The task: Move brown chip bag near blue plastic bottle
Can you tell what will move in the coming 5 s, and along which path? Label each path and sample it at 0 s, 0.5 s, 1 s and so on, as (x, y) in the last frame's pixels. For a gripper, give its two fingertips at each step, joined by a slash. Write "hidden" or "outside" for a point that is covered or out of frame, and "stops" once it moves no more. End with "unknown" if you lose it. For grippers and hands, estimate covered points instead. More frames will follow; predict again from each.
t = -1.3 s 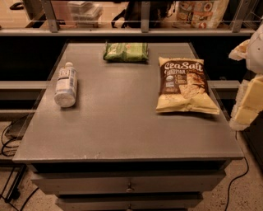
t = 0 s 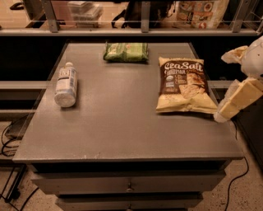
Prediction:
brown chip bag: (185, 86) (185, 86) (185, 86) (185, 86) (186, 85) (185, 79) (183, 75) (176, 59) (175, 54) (160, 62) (138, 71)
white robot gripper with yellow fingers: (218, 119)/(222, 58) (199, 113)/(209, 58) (187, 109)/(200, 61) (186, 111)/(198, 70) (185, 107)/(192, 81) (188, 92)/(191, 82) (189, 78)/(192, 71) (182, 58)/(185, 50) (180, 50)/(183, 42) (166, 57)/(169, 49) (142, 66)/(145, 58)

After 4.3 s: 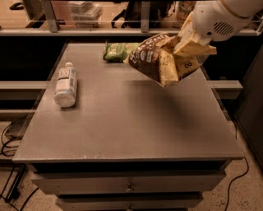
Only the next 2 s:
brown chip bag: (168, 59) (145, 68) (130, 76) (118, 83) (105, 91)
white robot gripper with yellow fingers: (174, 54)/(178, 46) (150, 63)/(153, 55) (132, 71)/(135, 64) (117, 79)/(120, 72) (101, 87)/(105, 80)

